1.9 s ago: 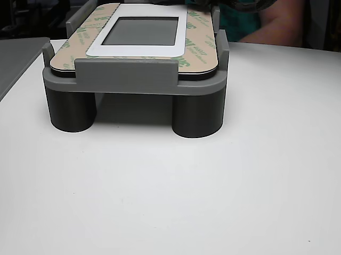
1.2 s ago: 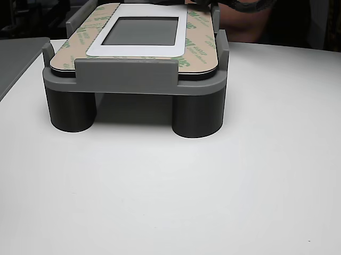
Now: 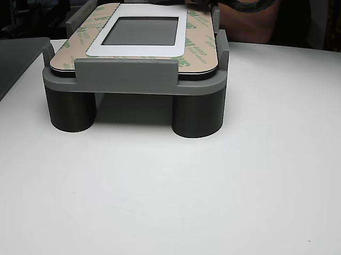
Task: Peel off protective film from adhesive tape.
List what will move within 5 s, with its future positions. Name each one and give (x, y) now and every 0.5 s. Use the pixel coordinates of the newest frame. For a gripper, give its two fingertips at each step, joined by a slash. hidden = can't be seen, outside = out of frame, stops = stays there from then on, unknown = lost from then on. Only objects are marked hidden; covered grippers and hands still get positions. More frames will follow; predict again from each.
left gripper: outside outside outside outside outside (134, 5)/(128, 4) (134, 8)/(127, 5) (133, 10)/(127, 7) (133, 12)/(126, 8) stops

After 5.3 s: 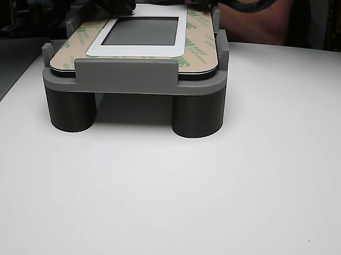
left gripper: (131, 13)/(124, 10) (128, 14)/(123, 10) (128, 13)/(122, 9) (129, 11)/(123, 8) (129, 10)/(123, 7) (129, 9)/(123, 6) (129, 8)/(123, 5) (129, 8)/(123, 5) (129, 8)/(123, 5) (128, 5)/(120, 4) (127, 3)/(118, 3)

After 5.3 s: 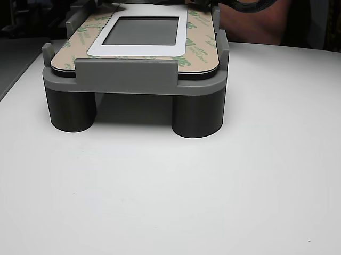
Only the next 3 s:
left gripper: (127, 1)/(116, 3) (127, 6)/(119, 5) (127, 11)/(121, 7) outside outside outside outside

